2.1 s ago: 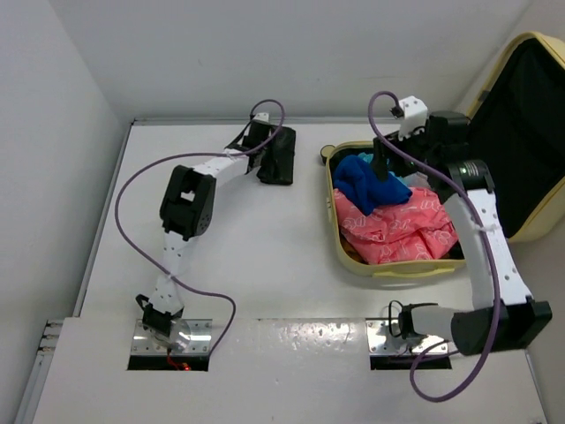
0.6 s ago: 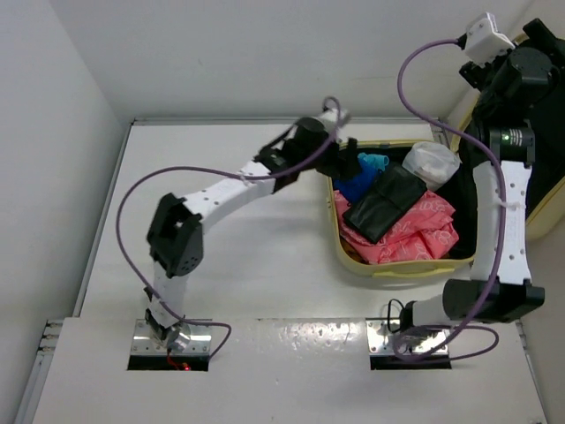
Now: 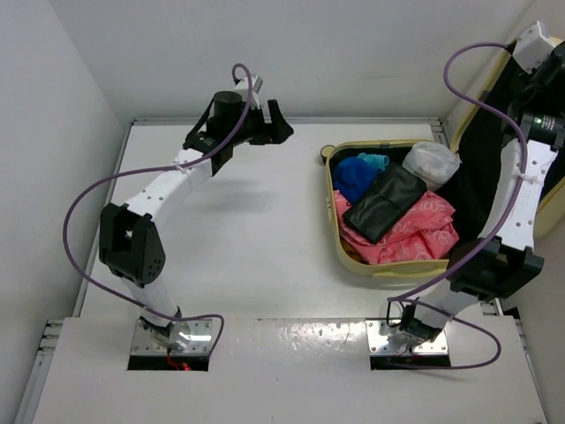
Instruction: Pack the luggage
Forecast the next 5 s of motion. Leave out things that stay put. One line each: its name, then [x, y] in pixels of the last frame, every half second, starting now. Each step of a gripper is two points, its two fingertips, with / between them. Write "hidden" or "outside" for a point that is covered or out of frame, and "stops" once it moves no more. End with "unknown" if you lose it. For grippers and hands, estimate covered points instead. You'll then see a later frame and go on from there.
yellow wheeled suitcase: [448, 175] [436, 180] [404, 197] [406, 197] [406, 196] [405, 196] [404, 196] [355, 187] [297, 177] [274, 173] [271, 173]
robot's left gripper: [269, 129]/[292, 129] [225, 117]/[248, 111] [224, 133]/[247, 126] [222, 150]/[245, 143] [222, 154]/[245, 147] [221, 153]/[243, 146] [221, 154]/[243, 146] [215, 154]/[236, 144] [176, 164]/[193, 150] [137, 185]/[148, 174] [167, 218]/[181, 206]
robot's right gripper: outside [501, 85]/[503, 84] [345, 141]/[371, 114] [479, 142]/[488, 139] [500, 180]/[505, 179] [496, 203]/[500, 202] [485, 225]/[488, 225] [469, 231]/[470, 231] [342, 240]/[343, 239] [327, 236]/[332, 230] [340, 227]/[356, 223]

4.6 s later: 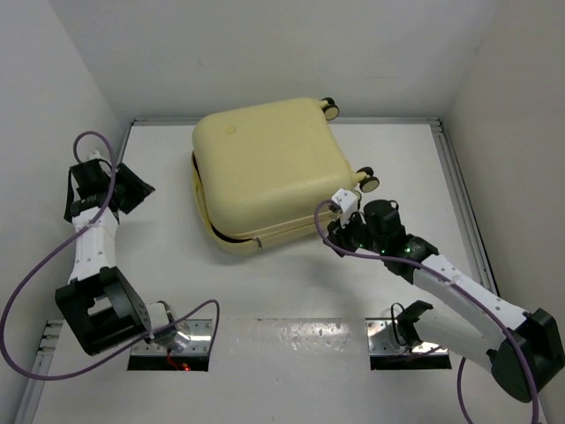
yellow wheeled suitcase: [271, 173] [271, 173] [271, 173] [271, 173] [271, 173] [271, 173] [271, 173] [269, 175] [265, 178] [263, 173] [266, 154]
robot's left gripper: [144, 197]/[154, 188] [170, 219]/[184, 207] [173, 221]/[187, 209] [175, 222]/[188, 210] [175, 222]/[189, 210] [178, 223]/[195, 208] [190, 221]/[206, 211] [197, 219]/[205, 213] [190, 209]/[193, 208] [188, 203]/[190, 202] [192, 179]/[194, 178]
robot's right gripper: [324, 239]/[331, 231] [339, 225]/[355, 221] [331, 230]/[344, 226] [325, 226]/[336, 222] [329, 223]/[335, 222] [329, 221]/[329, 221] [327, 222]/[327, 222] [322, 226]/[322, 226] [325, 234]/[325, 234] [343, 223]/[343, 223] [345, 194]/[345, 194]

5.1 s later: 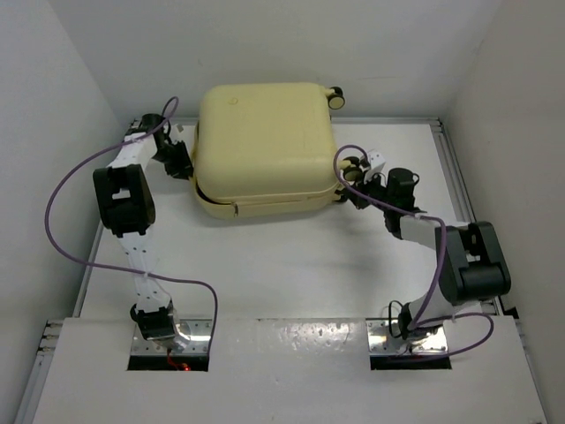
yellow wheeled suitcase: [267, 149] [269, 136] [268, 130] [263, 131] [237, 138] [215, 146] [210, 148] [210, 148] [210, 148] [205, 148] [200, 147]
robot's left gripper: [192, 178]/[195, 177] [196, 161]/[198, 160] [194, 158]/[197, 157] [178, 155]/[197, 148] [112, 98]/[142, 93] [155, 180]/[182, 173] [168, 198]/[197, 195] [180, 220]/[211, 216] [185, 213]/[206, 208] [172, 213]/[189, 208] [157, 214]/[174, 207]
robot's right gripper: [346, 189]/[346, 189] [348, 159]/[348, 159] [344, 143]/[344, 143] [333, 129]/[333, 129] [313, 156]/[313, 156] [246, 196]/[246, 196] [250, 196]/[250, 196] [249, 196]/[249, 196] [249, 196]/[249, 196] [264, 193]/[264, 193] [283, 184]/[283, 184]

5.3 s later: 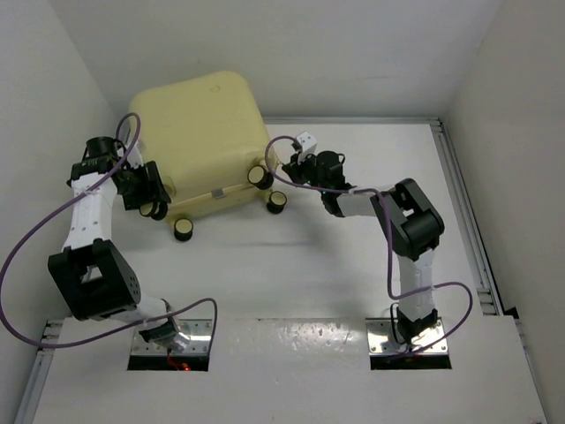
yellow wheeled suitcase: [200, 145] [198, 138] [190, 136] [169, 141] [163, 144] [175, 142] [219, 143] [259, 148] [267, 150] [266, 148] [256, 135]
robot's left gripper: [150, 207]/[168, 201] [141, 185]/[162, 183] [112, 159]/[146, 158] [167, 184]/[196, 185] [162, 195]/[182, 198] [192, 189]/[206, 193] [244, 192]/[257, 199] [237, 204]/[249, 214] [238, 206]/[249, 217] [220, 201]/[230, 212] [184, 163]/[195, 177]
robot's right gripper: [286, 165]/[286, 165] [278, 151]/[278, 151] [265, 154]/[265, 154] [211, 190]/[211, 190] [210, 190]/[210, 190] [232, 183]/[232, 183] [280, 189]/[280, 189] [280, 219]/[280, 219] [281, 219]/[281, 219] [314, 198]/[314, 198] [331, 173]/[331, 173]

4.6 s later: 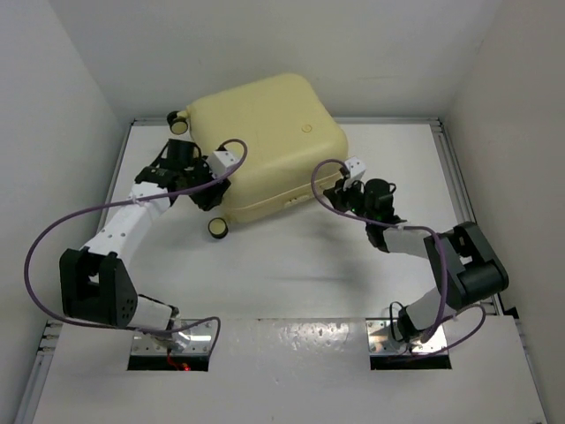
yellow wheeled suitcase: [265, 148] [253, 131] [247, 126] [221, 132] [193, 138] [169, 144] [169, 143] [169, 143] [169, 142] [175, 146] [176, 146]
robot's left gripper: [208, 194]/[219, 206] [174, 156]/[185, 171] [163, 150]/[175, 164] [140, 156]/[165, 165] [126, 149]/[156, 159] [183, 189]/[195, 204] [218, 215]/[226, 228] [225, 204]/[234, 214] [237, 211]/[237, 211] [228, 240]/[228, 240] [218, 209]/[229, 224]
robot's right gripper: [325, 191]/[325, 191] [331, 165]/[331, 165] [322, 128]/[322, 128] [313, 117]/[313, 117] [288, 138]/[288, 138] [236, 180]/[236, 180] [242, 173]/[242, 173] [256, 164]/[256, 164] [261, 161]/[261, 161] [302, 182]/[302, 182] [275, 170]/[280, 167]

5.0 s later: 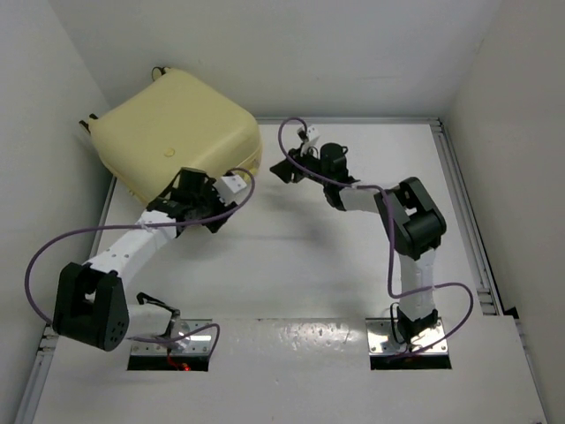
robot's left gripper: [216, 207]/[228, 222] [211, 204]/[224, 216] [215, 208]/[227, 219] [214, 206]/[227, 218] [215, 200]/[229, 211] stops
robot's right gripper: [271, 167]/[277, 164] [255, 170]/[262, 164] [250, 169]/[256, 163] [252, 163]/[252, 163] [243, 174]/[249, 165] [261, 174]/[272, 162] [256, 167]/[266, 152] [249, 161]/[258, 147] [250, 159]/[254, 152] [245, 162]/[251, 152] [243, 161]/[243, 161]

